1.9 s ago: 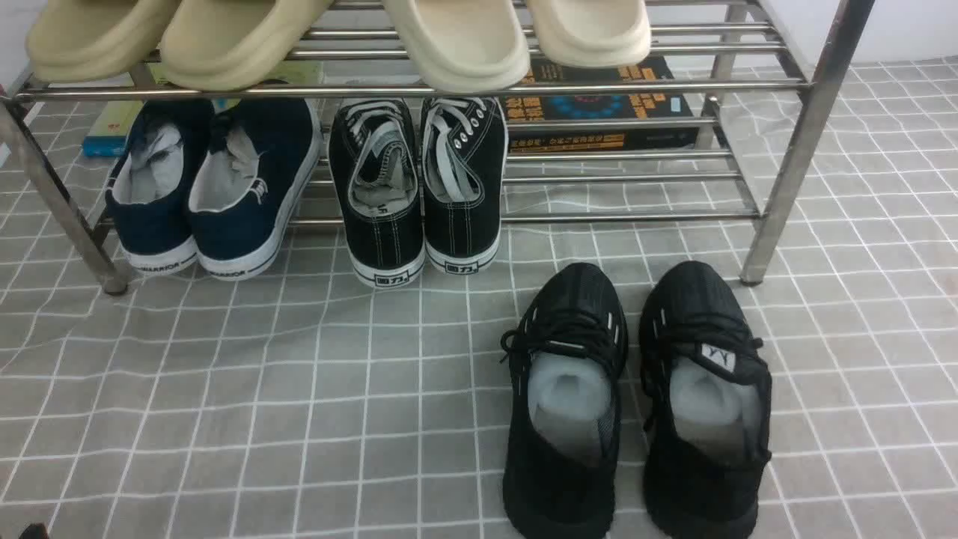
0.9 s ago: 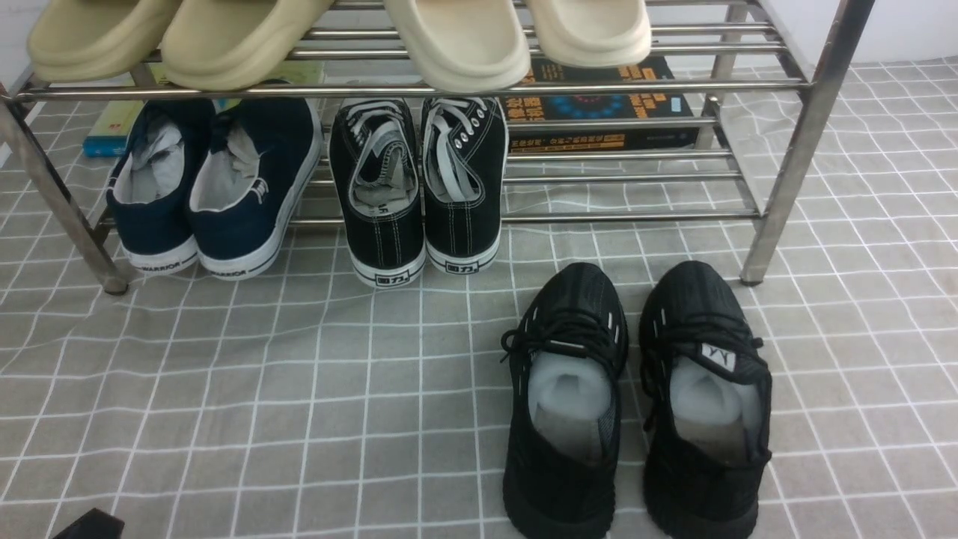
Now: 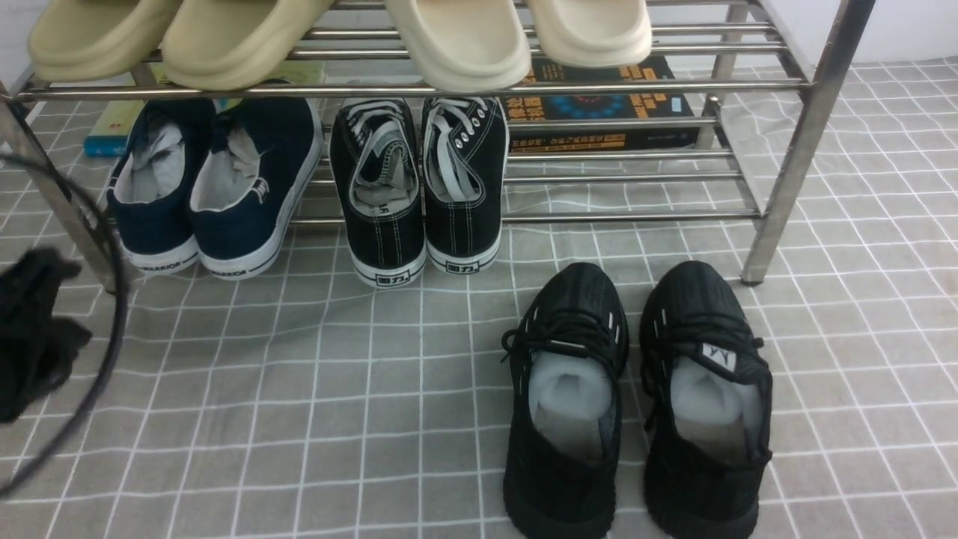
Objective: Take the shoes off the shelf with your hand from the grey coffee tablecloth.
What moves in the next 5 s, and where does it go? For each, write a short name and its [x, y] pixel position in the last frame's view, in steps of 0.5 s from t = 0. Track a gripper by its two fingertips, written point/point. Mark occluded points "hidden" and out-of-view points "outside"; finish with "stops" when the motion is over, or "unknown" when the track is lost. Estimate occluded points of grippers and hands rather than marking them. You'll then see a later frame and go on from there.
navy slip-on shoe: [159, 186] [159, 186] [159, 186] [142, 249] [125, 312] [117, 360] [121, 384] [124, 404] stops
navy slip-on shoe: [253, 186] [253, 186] [253, 186] [253, 186] [253, 186] [253, 186] [253, 186] [253, 186] [253, 186] [252, 195] [253, 237]
robot's left gripper: [66, 349]/[76, 335] [59, 244]/[107, 192] [90, 246]/[127, 207] [93, 262]/[98, 258] [24, 352]/[31, 348] [55, 488]/[62, 482] [23, 498]/[63, 464] [85, 300]/[86, 299] [155, 235]/[193, 205] [196, 245]/[220, 223] [168, 326]/[174, 322]

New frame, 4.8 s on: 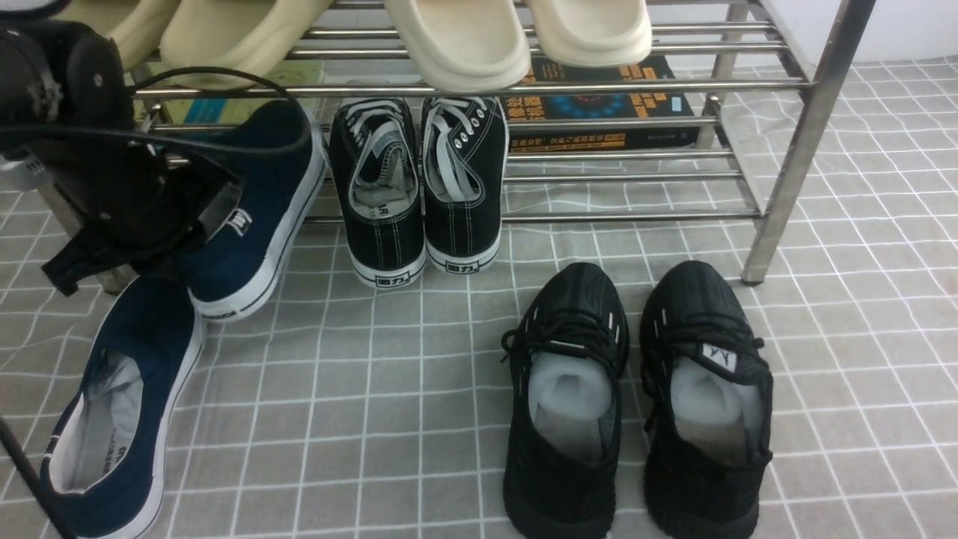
navy slip-on shoe: [250, 210] [257, 278] [265, 346] [254, 407] [253, 407] [239, 415] stops
robot's left gripper: [189, 272]/[194, 268] [197, 377]/[203, 373] [199, 456]/[204, 451] [183, 494]/[189, 489] [158, 501]/[213, 478] [133, 498]/[136, 498] [221, 500]/[222, 500] [210, 455]/[213, 455] [90, 484]/[96, 484] outside outside

